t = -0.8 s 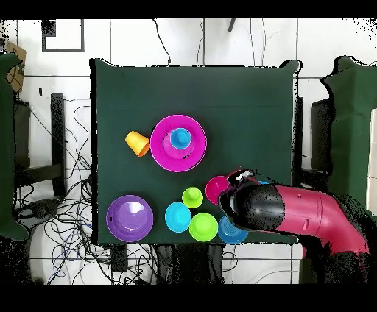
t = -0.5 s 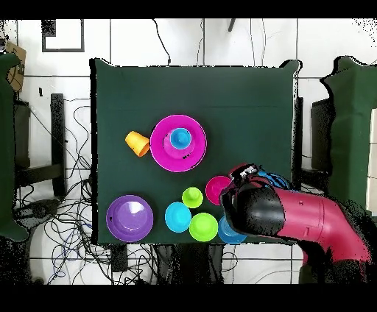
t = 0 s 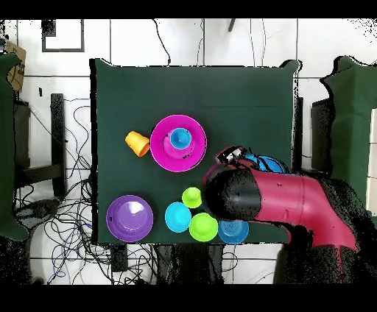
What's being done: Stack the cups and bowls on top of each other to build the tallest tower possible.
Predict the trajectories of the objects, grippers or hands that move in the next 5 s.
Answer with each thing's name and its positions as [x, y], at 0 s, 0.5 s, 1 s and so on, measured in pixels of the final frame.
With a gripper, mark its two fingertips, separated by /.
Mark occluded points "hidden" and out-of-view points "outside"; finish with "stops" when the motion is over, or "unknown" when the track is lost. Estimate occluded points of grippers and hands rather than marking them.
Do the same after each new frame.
blue bowl: [261, 181] [236, 158] [216, 142] [206, 138] [198, 138] [194, 136] [199, 133] [203, 125] [197, 120] [187, 117] [183, 121]
gripper: [244, 158]/[244, 158] [225, 135]/[225, 135] [213, 120]/[213, 120] [202, 118]/[202, 118] [193, 119]/[193, 119] [186, 117]/[186, 117] [197, 116]/[197, 116] [198, 110]/[198, 110] [192, 102]/[192, 102] [180, 96]/[180, 96] [175, 100]/[175, 100]

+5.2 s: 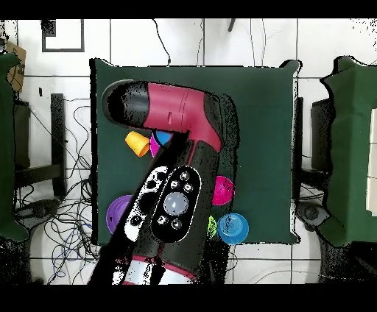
blue bowl: [183, 124] [191, 125] [192, 123] [189, 125] [185, 127] [182, 128] [183, 131] [183, 131] [184, 134] [188, 140] [192, 140]
gripper: [176, 104]/[176, 104] [187, 106]/[187, 106] [189, 104]/[189, 104] [186, 108]/[186, 108] [181, 111]/[181, 111] [178, 111]/[178, 111] [179, 114]/[179, 114] [179, 113]/[179, 113] [179, 114]/[179, 114] [183, 119]/[183, 119] [186, 118]/[186, 118]

